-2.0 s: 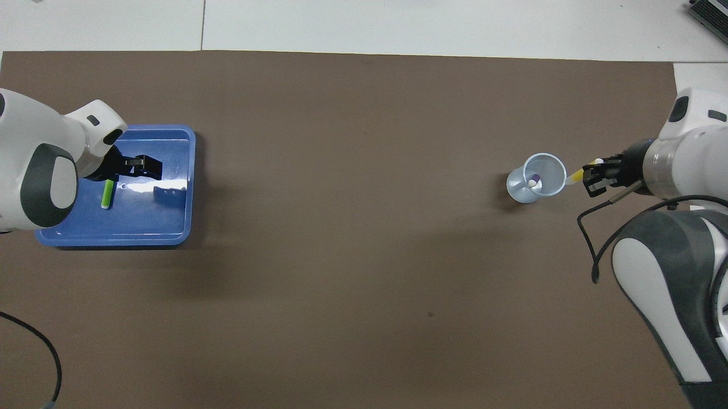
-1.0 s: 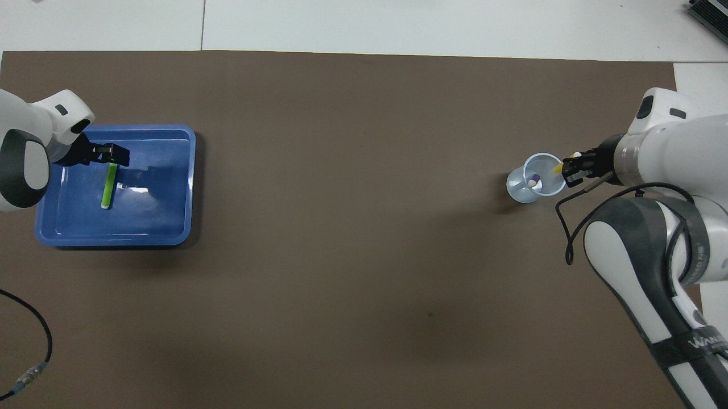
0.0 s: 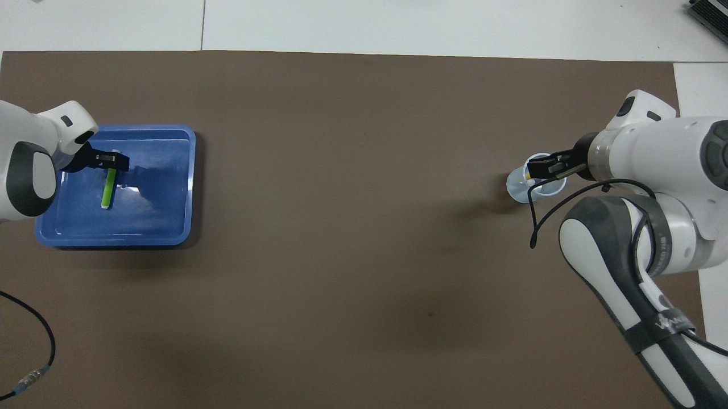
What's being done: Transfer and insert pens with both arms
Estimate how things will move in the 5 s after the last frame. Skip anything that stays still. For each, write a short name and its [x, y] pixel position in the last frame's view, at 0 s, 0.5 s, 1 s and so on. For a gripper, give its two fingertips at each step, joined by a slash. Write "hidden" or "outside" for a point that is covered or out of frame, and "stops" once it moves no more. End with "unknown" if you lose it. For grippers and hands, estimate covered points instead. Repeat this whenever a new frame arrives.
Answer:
green pen: [110, 181] [110, 181] [110, 181] [112, 180] [117, 180] [135, 187] [156, 195] [211, 203] [255, 200] [284, 195] [325, 193]
robot's left gripper: [124, 165]/[93, 163] [124, 170]/[95, 167] [116, 168]/[108, 168] [114, 164]/[107, 164] [122, 168]/[115, 168] [139, 173]/[132, 174] [168, 189]/[160, 191] [218, 199]/[213, 205] [263, 191]/[259, 199] [291, 187]/[288, 195] [319, 188]/[317, 196]
robot's right gripper: [574, 150]/[530, 165] [550, 152]/[505, 164] [479, 161]/[434, 164] [453, 164]/[411, 157] [416, 168]/[379, 149] [379, 180]/[342, 157] [379, 180]/[342, 157] [381, 180]/[344, 156] [379, 185]/[343, 160] [369, 194]/[336, 169] [359, 198]/[329, 176]

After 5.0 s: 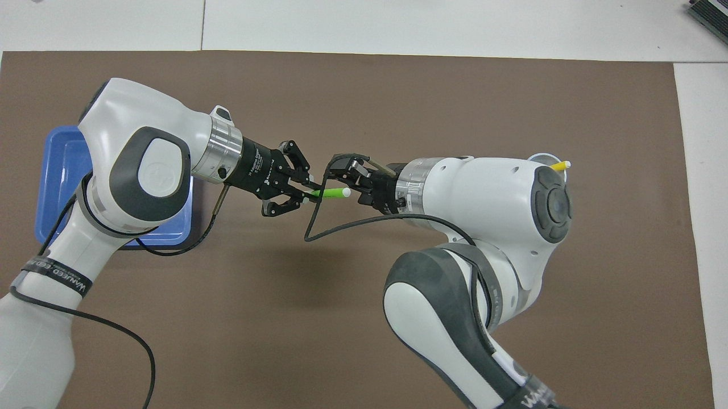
green pen: [325, 193] [325, 192] [325, 191] [333, 187] [404, 187] [471, 177] [554, 165] [575, 174] [574, 175] [567, 174] [559, 179]
robot's left gripper: [319, 188]/[317, 197] [319, 187]/[317, 195] [318, 186]/[316, 195] [316, 169]/[308, 206] [284, 167]/[265, 210] [256, 165]/[228, 203] [246, 163]/[213, 198] [231, 159]/[197, 192] [223, 158]/[187, 189] [216, 155]/[177, 184] [211, 154]/[170, 181]
robot's right gripper: [361, 198]/[330, 175] [348, 196]/[331, 184] [344, 193]/[337, 188] [350, 190]/[343, 185] [410, 188]/[402, 186] [536, 161]/[527, 164] [573, 154]/[565, 159] [592, 166]/[584, 172] [591, 166]/[582, 171] [582, 166]/[574, 171] [575, 173]/[567, 178]

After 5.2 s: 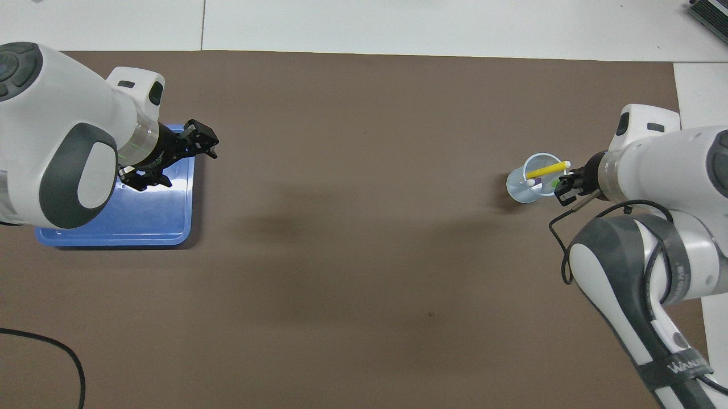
green pen: [556, 181] [546, 182] [538, 184] stops
robot's left gripper: [210, 153]/[169, 179] [199, 152]/[154, 172] [176, 148]/[128, 158] [134, 139]/[82, 144] [104, 155]/[45, 152] [93, 172]/[31, 165] stops
robot's right gripper: [573, 176]/[565, 181] [565, 173]/[556, 178] [582, 162]/[543, 187] [585, 159]/[543, 186] [594, 148]/[550, 175] [604, 157]/[556, 179] [625, 175]/[571, 189] [632, 188]/[576, 195] [651, 189]/[592, 195] [669, 196]/[608, 202] [669, 200]/[608, 206]

